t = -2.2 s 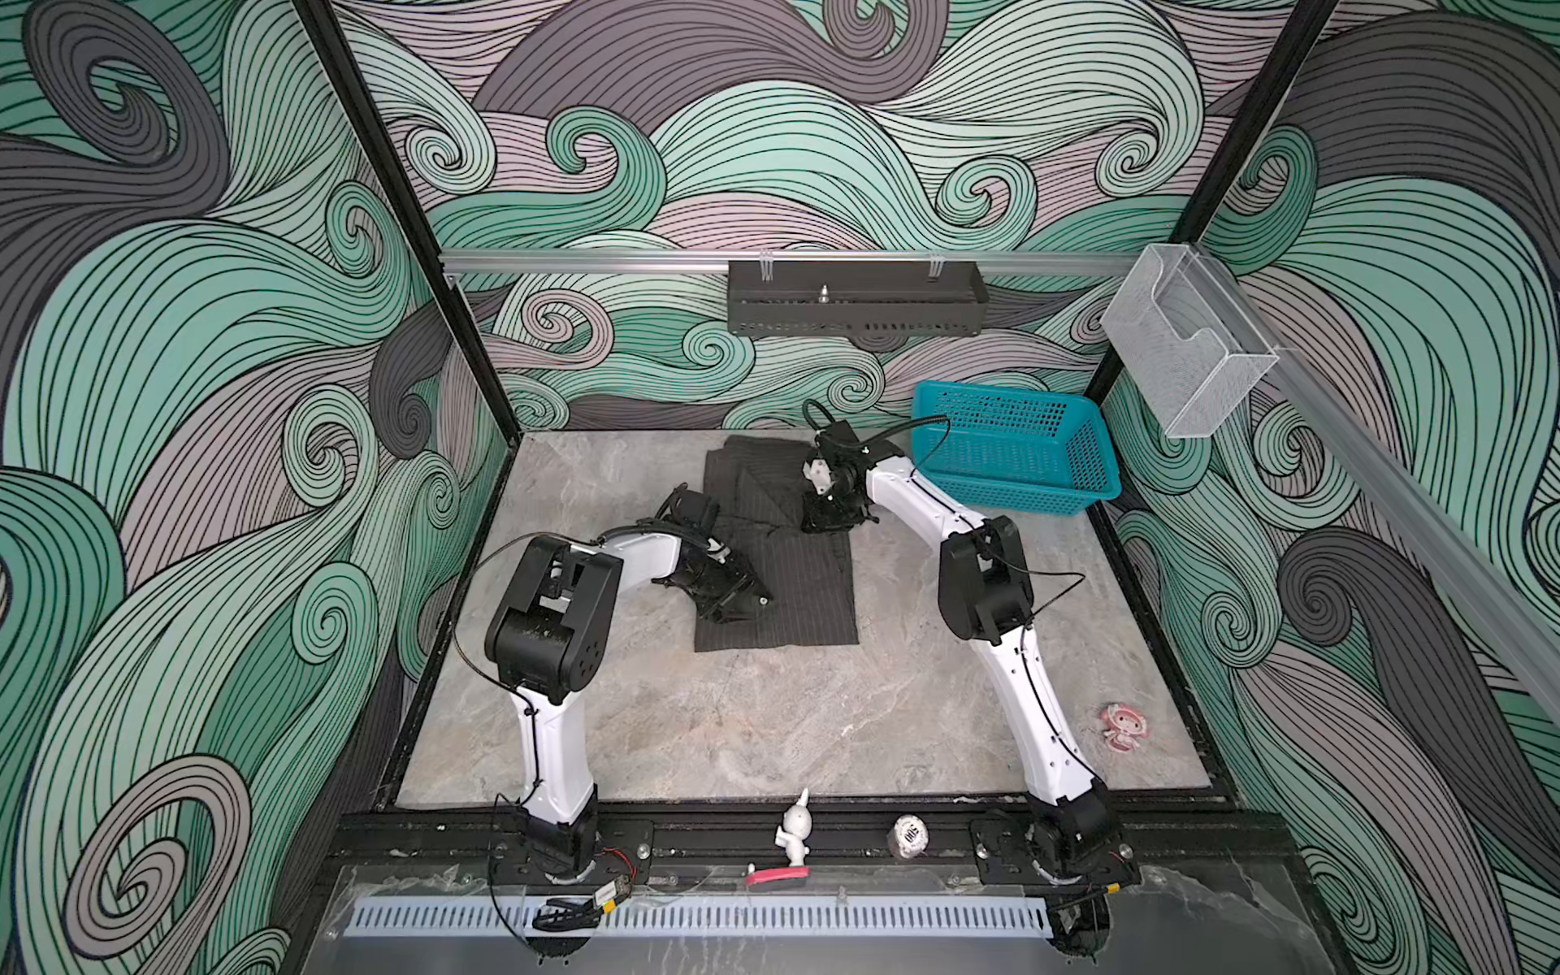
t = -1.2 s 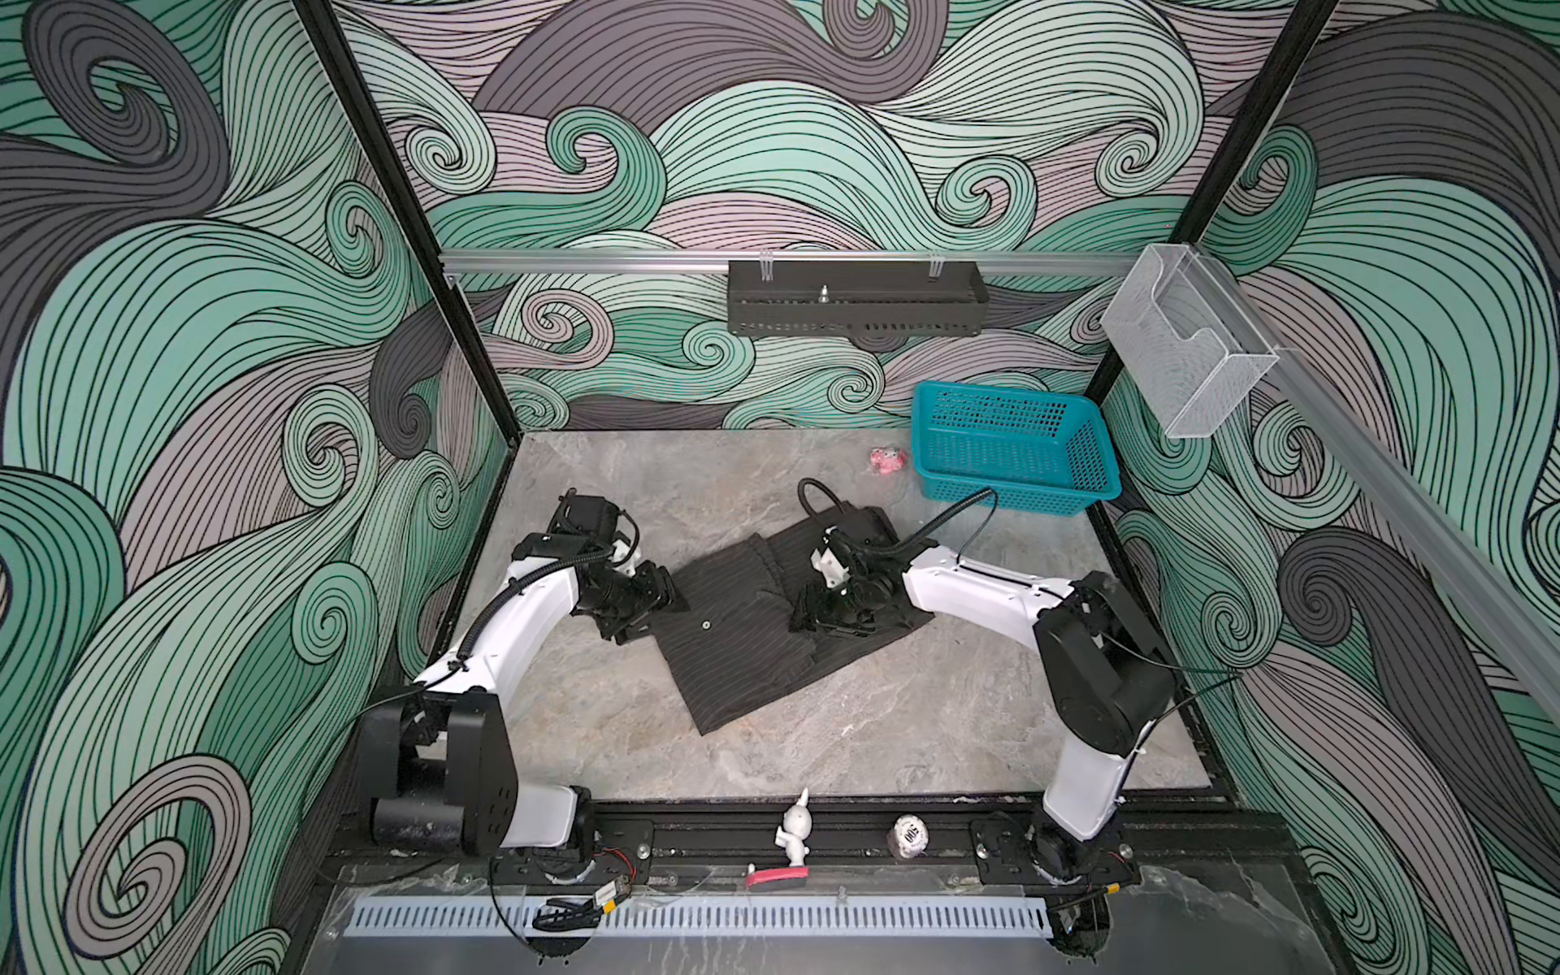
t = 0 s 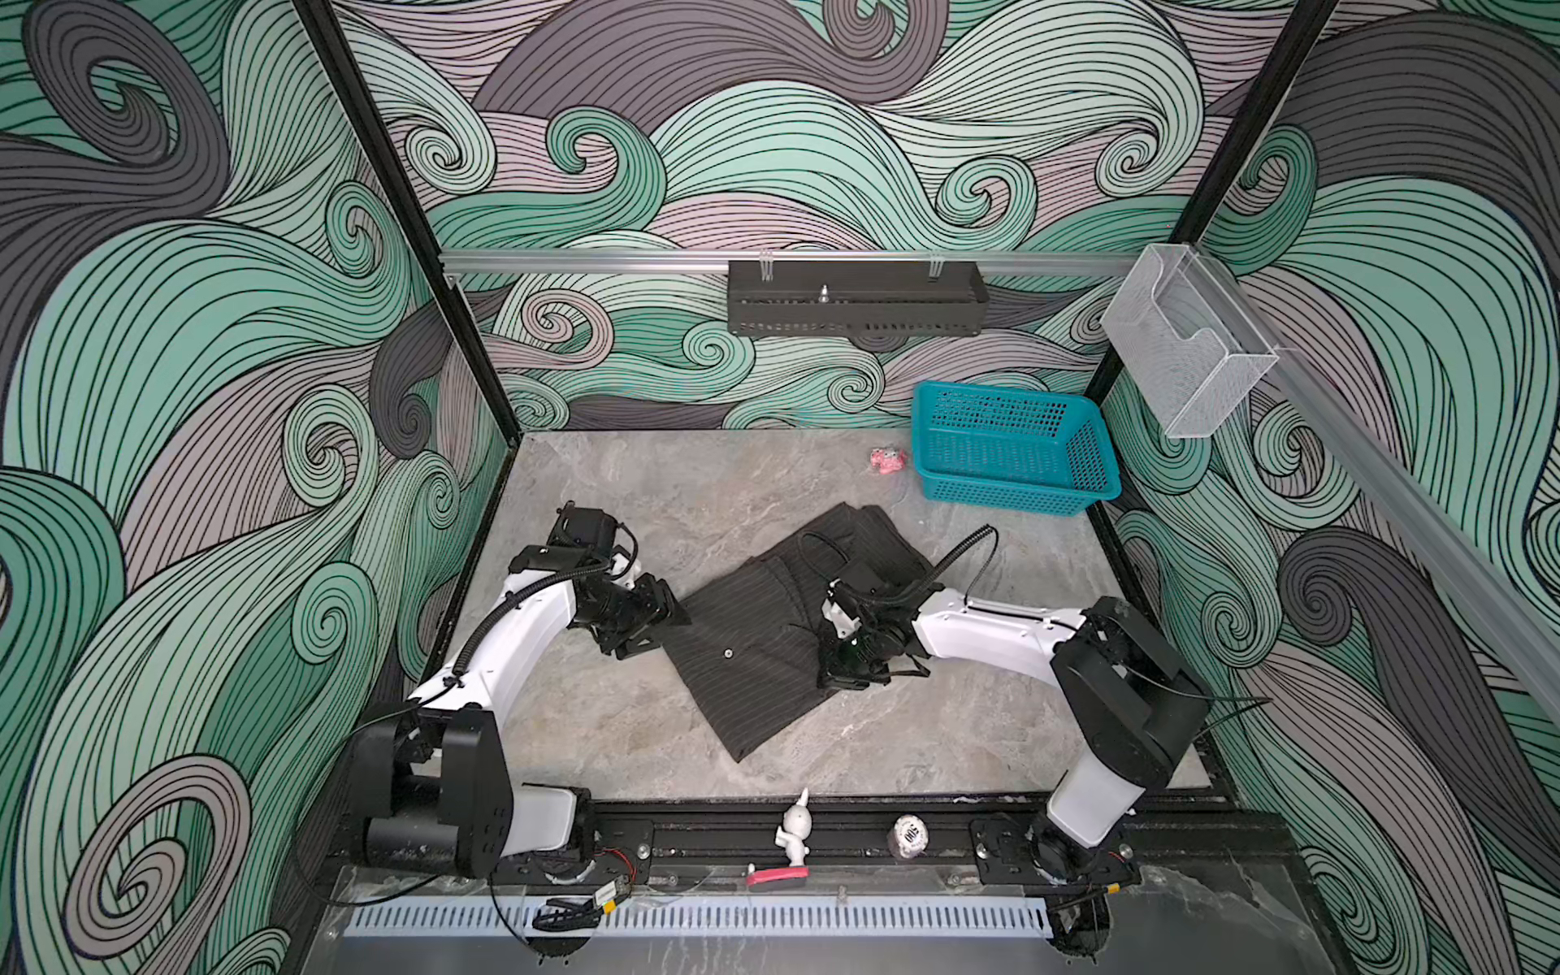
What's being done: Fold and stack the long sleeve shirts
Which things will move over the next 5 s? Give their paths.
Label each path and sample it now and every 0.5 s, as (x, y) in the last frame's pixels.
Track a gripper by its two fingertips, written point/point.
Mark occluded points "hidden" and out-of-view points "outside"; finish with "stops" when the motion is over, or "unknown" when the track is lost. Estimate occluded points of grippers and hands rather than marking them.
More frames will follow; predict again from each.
left gripper: (658, 646)/(690, 622) (702, 682)/(736, 658) (695, 678)/(726, 653) (651, 602)/(687, 575) (652, 618)/(686, 595) (653, 634)/(686, 615) (659, 635)/(689, 619) (672, 619)/(700, 604) (675, 621)/(704, 608) (679, 624)/(698, 615) (706, 621)/(716, 616)
right gripper: (821, 685)/(824, 658) (780, 602)/(780, 578) (790, 626)/(792, 600) (765, 624)/(770, 597) (813, 628)/(819, 602) (861, 631)/(868, 607) (865, 631)/(873, 606) (810, 626)/(820, 601) (793, 631)/(806, 606) stops

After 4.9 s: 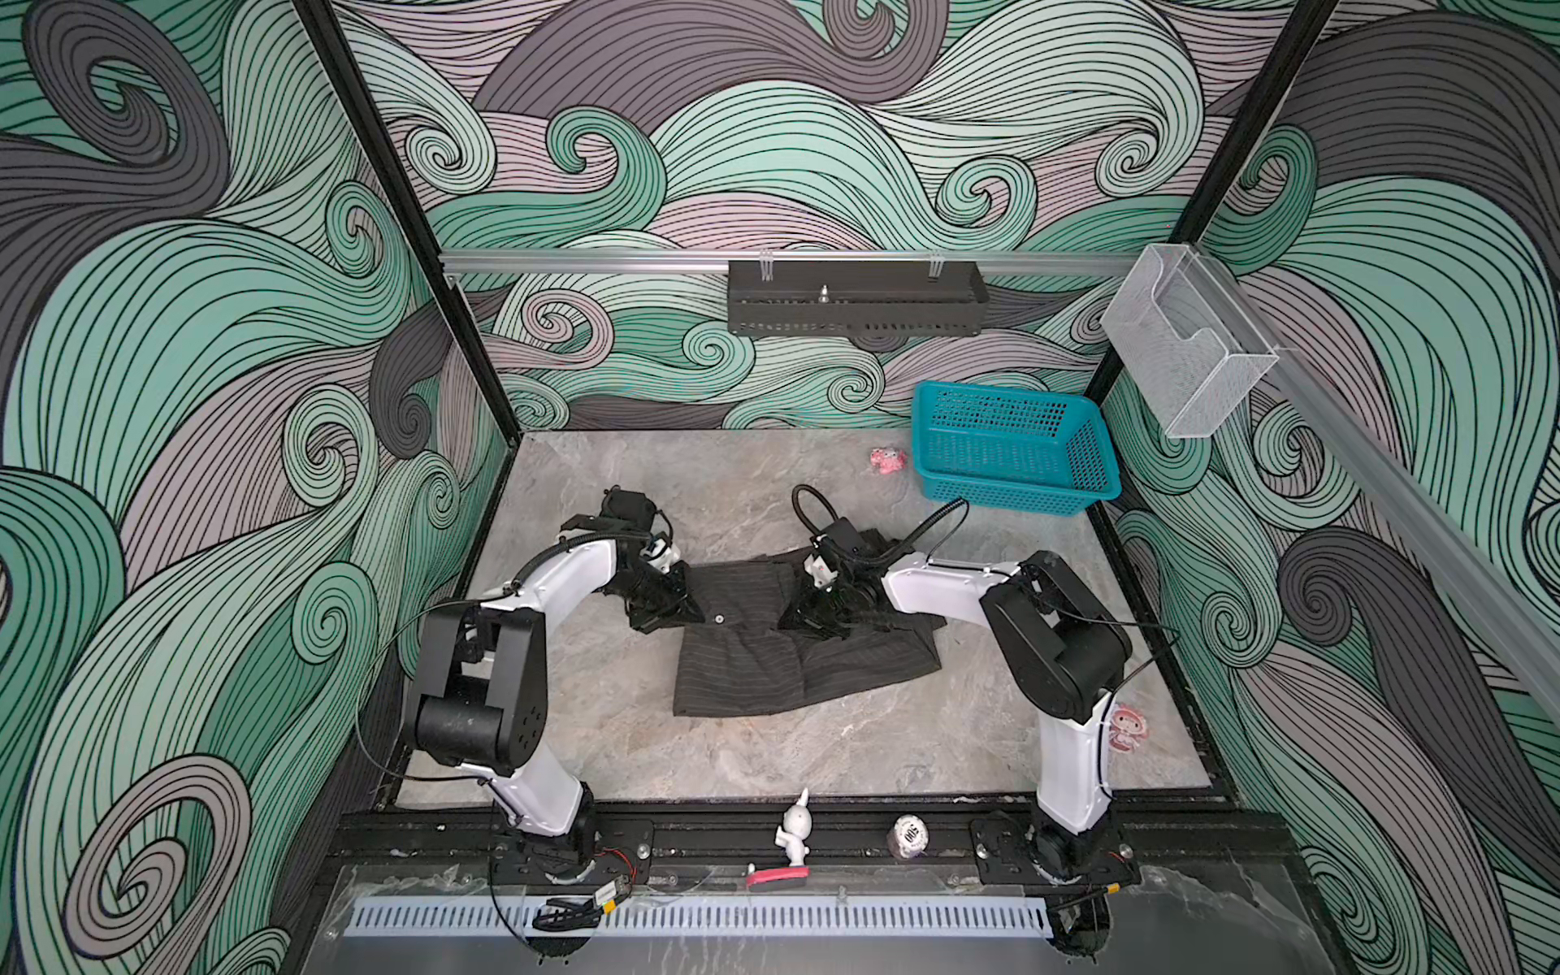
dark pinstriped long sleeve shirt: (807, 626) (826, 619) (826, 609) (822, 611) (808, 617) (814, 617) (823, 617) (830, 614) (833, 607) stops
left gripper: (692, 622)/(702, 617) (760, 617)/(770, 612) (768, 617)/(778, 609) (763, 613)/(773, 608) (755, 605)/(764, 601) (793, 591)/(803, 586) (812, 595)/(822, 590) (833, 594)/(842, 590) (854, 588)/(864, 583) (857, 571)/(873, 565) (848, 548)/(875, 541)
right gripper: (780, 629)/(795, 604) (790, 631)/(799, 607) (819, 609)/(829, 585) (877, 574)/(885, 553) (857, 610)/(864, 595) (858, 621)/(865, 606) (881, 617)/(888, 600) (895, 615)/(902, 598) (895, 618)/(902, 599) (891, 607)/(899, 587) (886, 587)/(895, 565)

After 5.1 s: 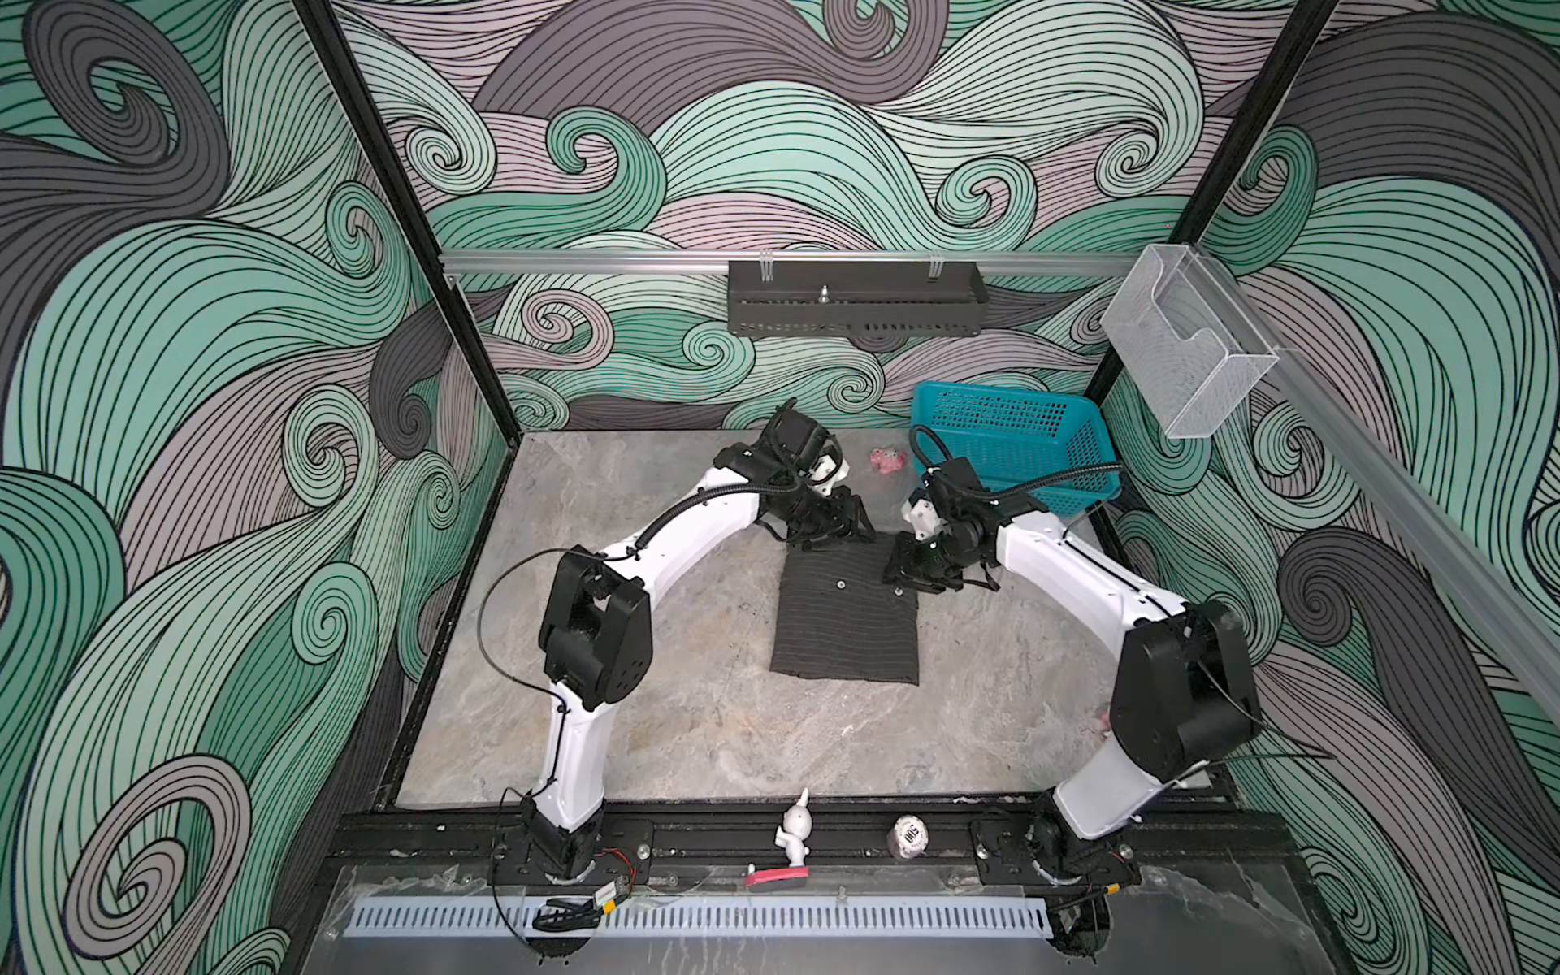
dark pinstriped long sleeve shirt: (846, 607) (838, 611) (812, 629) (778, 617) (748, 585) (747, 585) (744, 583) (739, 573) (735, 562) (761, 571) (829, 598)
left gripper: (846, 544)/(875, 536) (797, 590)/(827, 577) (763, 614)/(795, 597) (724, 606)/(754, 584) (692, 561)/(724, 536) (764, 577)/(789, 558) (813, 614)/(835, 594) (821, 608)/(842, 590) (811, 581)/(831, 561) (818, 577)/(835, 560) (844, 593)/(857, 583)
right gripper: (885, 583)/(895, 561) (879, 613)/(886, 589) (863, 634)/(870, 609) (829, 650)/(834, 623) (802, 595)/(812, 570) (857, 600)/(857, 581) (897, 618)/(890, 601) (907, 615)/(900, 598) (914, 612)/(905, 595) (922, 607)/(913, 589) (937, 595)/(929, 576)

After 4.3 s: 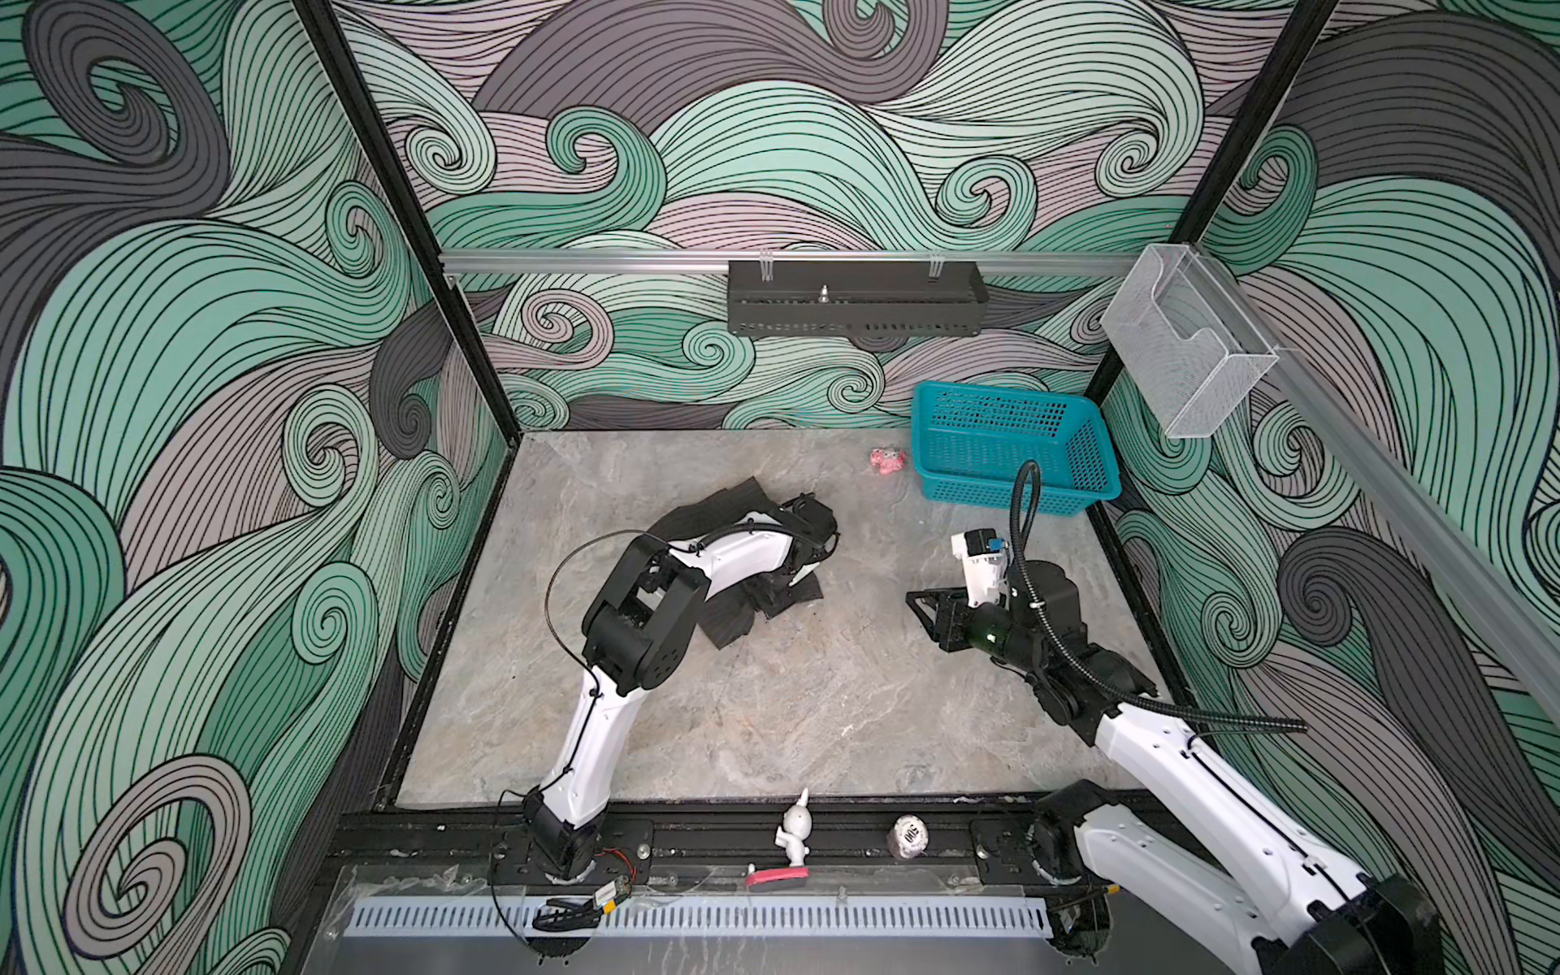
dark pinstriped long sleeve shirt: (734, 561) (802, 587) (870, 614) (872, 603) (838, 601) (824, 600) (822, 599) (816, 597) (815, 596) (803, 593) (783, 590)
left gripper: (807, 570)/(826, 551) (834, 586)/(848, 574) (860, 602)/(870, 597) (823, 592)/(834, 585) (766, 596)/(775, 589) (721, 609)/(741, 587) (736, 596)/(758, 581) (783, 602)/(795, 594) (773, 600)/(784, 593) (751, 589)/(760, 582) (716, 574)/(726, 566)
right gripper: (916, 612)/(907, 595) (931, 600)/(923, 581) (946, 587)/(938, 568) (935, 589)/(932, 572) (911, 602)/(914, 586) (880, 619)/(887, 604) (881, 610)/(886, 603) (873, 582)/(878, 574) (865, 565)/(870, 557) (852, 548)/(857, 541) (828, 529)/(833, 522)

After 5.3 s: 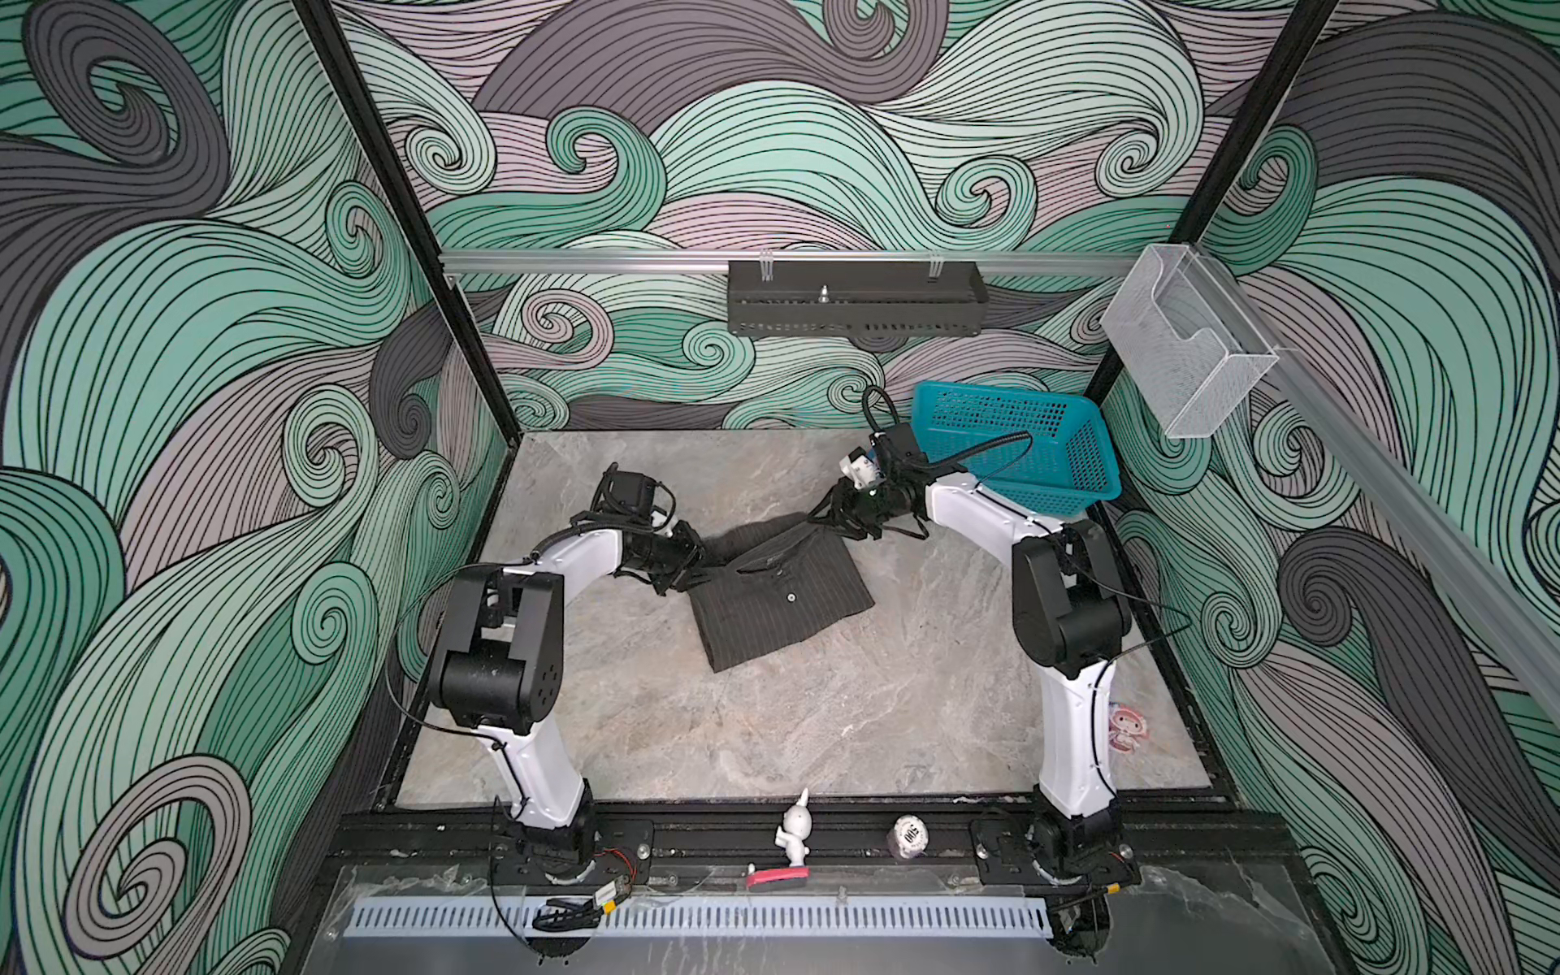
dark pinstriped long sleeve shirt: (778, 590) (778, 590) (766, 595) (748, 601) (743, 602) (702, 577) (636, 522) (610, 492) stops
left gripper: (697, 575)/(707, 568) (724, 575)/(752, 558) (704, 604)/(737, 585) (669, 620)/(706, 599) (723, 615)/(756, 603) (701, 585)/(727, 575) (640, 535)/(664, 523) (613, 508)/(637, 496) (600, 535)/(621, 520) (587, 569)/(608, 555) (580, 589)/(603, 580)
right gripper: (812, 519)/(817, 512) (818, 509)/(831, 492) (805, 561)/(816, 539) (783, 609)/(792, 584) (820, 573)/(834, 550) (860, 573)/(875, 551) (881, 567)/(896, 547) (887, 564)/(901, 544) (936, 594)/(948, 564) (975, 615)/(984, 579) (973, 608)/(982, 575)

